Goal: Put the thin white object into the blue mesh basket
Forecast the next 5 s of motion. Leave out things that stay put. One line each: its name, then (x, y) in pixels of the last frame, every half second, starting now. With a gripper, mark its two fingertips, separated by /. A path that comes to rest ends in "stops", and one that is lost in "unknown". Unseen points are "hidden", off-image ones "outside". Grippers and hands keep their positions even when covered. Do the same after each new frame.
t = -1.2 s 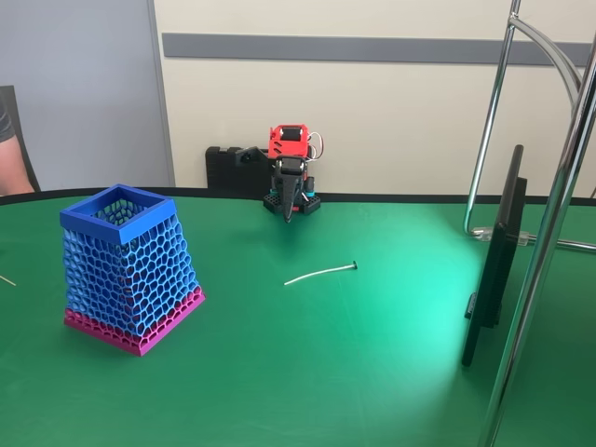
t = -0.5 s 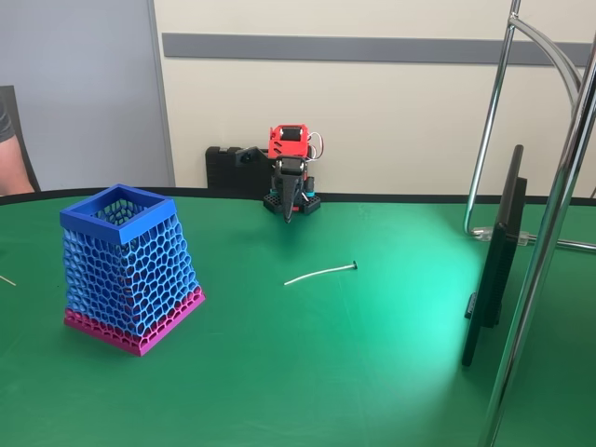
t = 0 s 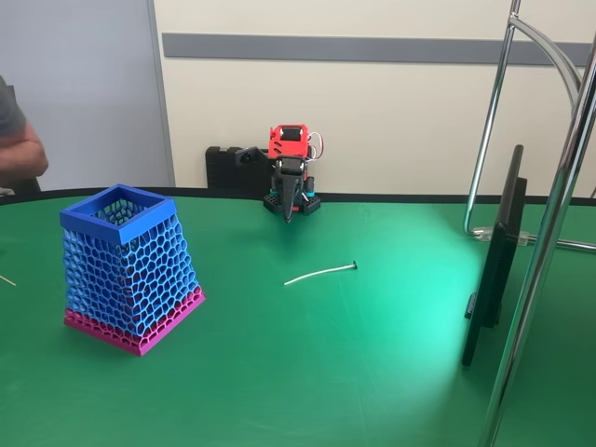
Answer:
gripper: (287, 224)/(287, 224) (287, 224)/(287, 224) (287, 224)/(287, 224) (290, 228)/(290, 228) (297, 226)/(297, 226) (309, 230)/(312, 233) (316, 243)/(323, 251) (330, 256)/(340, 266) (338, 261)/(347, 271) (342, 265)/(349, 271) (342, 264)/(342, 264)

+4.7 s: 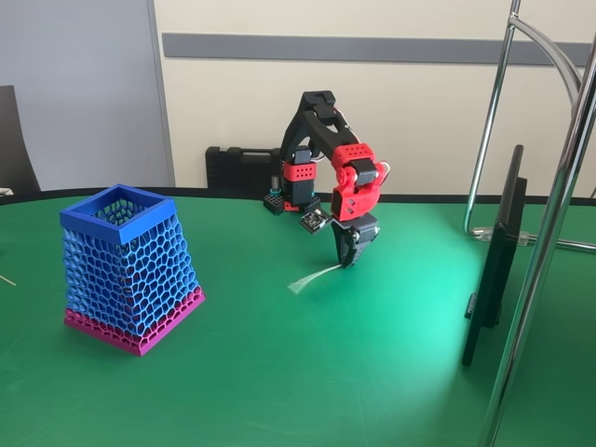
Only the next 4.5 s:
thin white wick with metal tab: (321, 273) (320, 254) (255, 202) (197, 185) (147, 189) hidden hidden hidden hidden hidden
gripper: (343, 264)/(344, 266) (344, 252)/(345, 252) (301, 192)/(301, 191) (216, 164)/(215, 163) (152, 173)/(151, 172) (134, 141)/(117, 122) (224, 185)/(221, 175) (279, 218)/(279, 218) (285, 224)/(285, 224) (290, 223)/(290, 223)

